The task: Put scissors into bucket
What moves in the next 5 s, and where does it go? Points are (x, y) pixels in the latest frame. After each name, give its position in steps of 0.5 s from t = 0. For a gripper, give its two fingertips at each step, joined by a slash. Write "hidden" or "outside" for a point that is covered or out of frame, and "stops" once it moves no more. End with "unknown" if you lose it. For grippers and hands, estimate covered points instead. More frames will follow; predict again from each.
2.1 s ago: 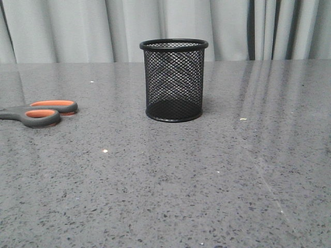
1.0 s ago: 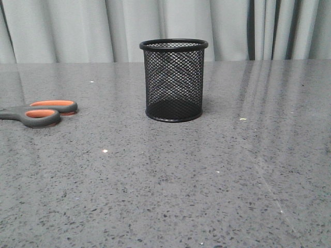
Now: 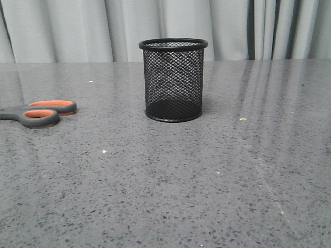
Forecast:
robot's left gripper: outside outside outside outside outside outside outside outside outside (1, 107)/outside (2, 108)/outside

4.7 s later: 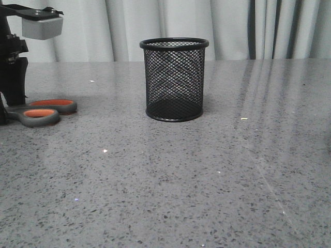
grey and orange scissors: (20, 113) (20, 112) (22, 81) (9, 17) hidden hidden hidden hidden hidden hidden (178, 0)
robot's left gripper: (1, 107)/outside (2, 109)/outside (4, 83)/outside outside outside outside outside outside outside outside outside

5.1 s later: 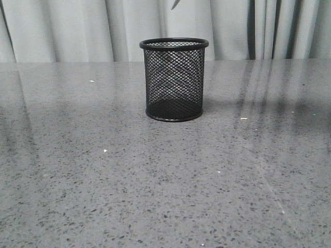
grey and orange scissors: (178, 0) (192, 0) (203, 4) (204, 17) (202, 27) (199, 37) stops

